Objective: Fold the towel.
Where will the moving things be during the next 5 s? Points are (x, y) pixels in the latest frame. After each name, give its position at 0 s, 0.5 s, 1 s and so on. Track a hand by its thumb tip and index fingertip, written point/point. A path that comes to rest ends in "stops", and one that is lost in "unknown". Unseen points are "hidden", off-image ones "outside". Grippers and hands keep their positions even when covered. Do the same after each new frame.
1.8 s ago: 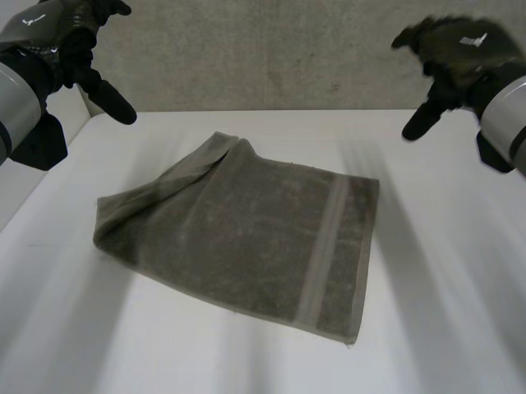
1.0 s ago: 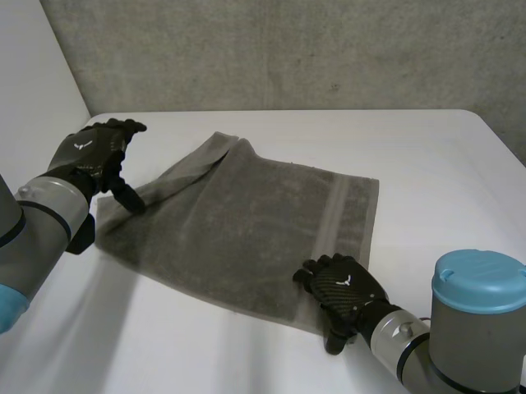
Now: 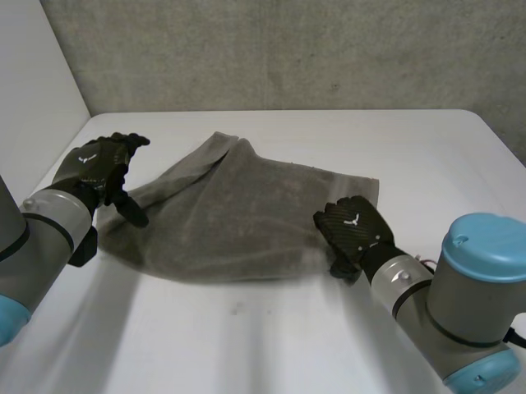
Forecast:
gray towel: (243, 217) (238, 213) (238, 211) (261, 217) (270, 220) (270, 216) (280, 231) (297, 82) (295, 101) (285, 235) (285, 254)
left robot hand: (144, 223)/(147, 142) (138, 231)/(142, 155) (135, 240)/(141, 174) (141, 258)/(158, 213) (145, 263)/(165, 233) (141, 241)/(155, 222) (95, 217)/(104, 206) outside outside (140, 263)/(150, 243) (113, 284)/(129, 262)
right robot hand: (334, 272)/(318, 223) (348, 255)/(332, 217) (365, 242)/(350, 212) (397, 238)/(385, 215) (409, 238)/(398, 218) (411, 232)/(400, 212) (438, 268)/(408, 241) outside outside (427, 264)/(406, 245) (445, 296)/(413, 271)

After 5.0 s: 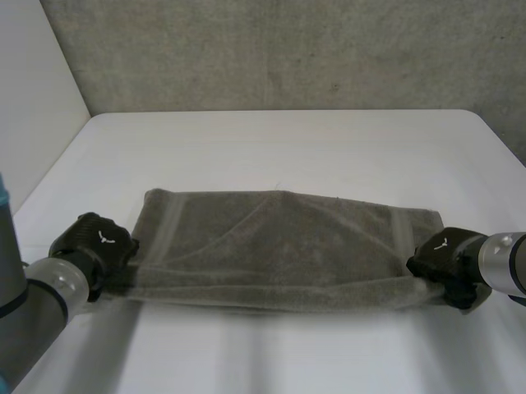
gray towel: (285, 254) (289, 89) (291, 150) (293, 211) (294, 258) (292, 250) (290, 245) stops
left robot hand: (113, 284)/(129, 262) (127, 39)/(136, 25) (130, 114)/(141, 98) (134, 189)/(146, 172) (140, 244)/(154, 223) (153, 220)/(174, 186) (158, 215)/(182, 176) (149, 241)/(172, 208) (137, 254)/(156, 225) (120, 261)/(138, 229) (106, 269)/(129, 235)
right robot hand: (445, 296)/(413, 271) (467, 29)/(452, 4) (458, 118)/(438, 94) (449, 208)/(424, 183) (441, 276)/(412, 248) (438, 259)/(407, 217) (437, 258)/(405, 210) (439, 279)/(409, 240) (440, 286)/(411, 245) (443, 280)/(413, 225) (443, 279)/(422, 235)

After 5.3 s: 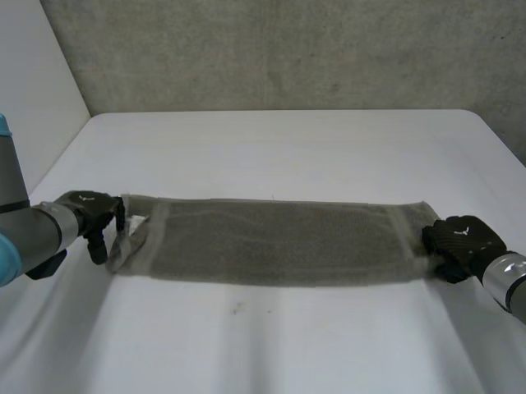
gray towel: (286, 242) (349, 248) (280, 257) (278, 257) (278, 257) (281, 255) (271, 258) (249, 268) (249, 269) (247, 269) (243, 270)
left robot hand: (100, 260)/(121, 228) (90, 250)/(113, 210) (93, 252)/(117, 207) (154, 198)/(178, 148) (249, 285)/(274, 236) (228, 264)/(246, 221) (174, 241)/(188, 197) (152, 221)/(164, 162) (197, 207)/(208, 146) (216, 279)/(222, 227) (186, 240)/(197, 170)
right robot hand: (437, 272)/(428, 249) (523, 205)/(503, 170) (210, 277)/(186, 268) (308, 249)/(269, 179) (371, 310)/(336, 244) (373, 282)/(354, 244) (313, 287)/(291, 259) (241, 299)/(215, 261) (306, 257)/(277, 182) (297, 266)/(266, 204) (329, 218)/(302, 151)

